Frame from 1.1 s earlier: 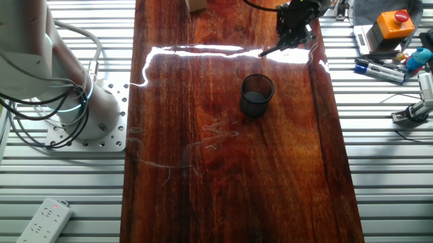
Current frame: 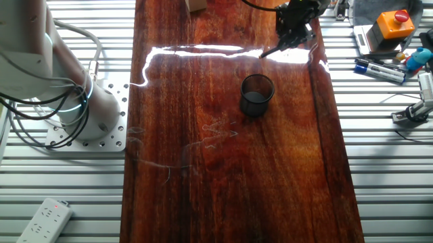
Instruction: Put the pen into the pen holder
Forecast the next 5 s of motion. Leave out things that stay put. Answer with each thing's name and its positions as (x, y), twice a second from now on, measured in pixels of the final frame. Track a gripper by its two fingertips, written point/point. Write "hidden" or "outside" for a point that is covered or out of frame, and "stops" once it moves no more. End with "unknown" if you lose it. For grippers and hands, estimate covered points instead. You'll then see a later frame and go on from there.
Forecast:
black pen with gold end: (273, 51) (273, 54) (269, 65) (265, 72) (262, 74) (259, 75) (257, 78) (256, 78) (254, 81) (252, 86) (251, 89)
gripper: (280, 47)/(282, 50) (278, 52)/(280, 54) (274, 64)/(277, 67) (268, 70)/(270, 73) (262, 73)/(264, 76) (262, 76)/(264, 79) (259, 77)/(261, 79) (257, 77)/(259, 80) (255, 79)/(257, 82) (252, 86)/(254, 89) (251, 87)/(253, 90)

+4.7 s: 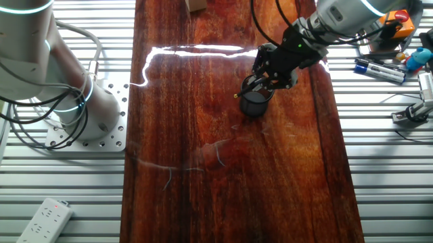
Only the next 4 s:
black pen with gold end: (251, 88) (250, 90) (250, 90) (251, 90) (255, 94) stops
gripper: (252, 87)/(254, 90) (251, 89)/(253, 92) (253, 90)/(255, 92) (254, 89)/(256, 92) (252, 87)/(258, 94) (253, 85)/(260, 94) (264, 81)/(264, 81) (278, 72)/(278, 72) (289, 62)/(289, 62)

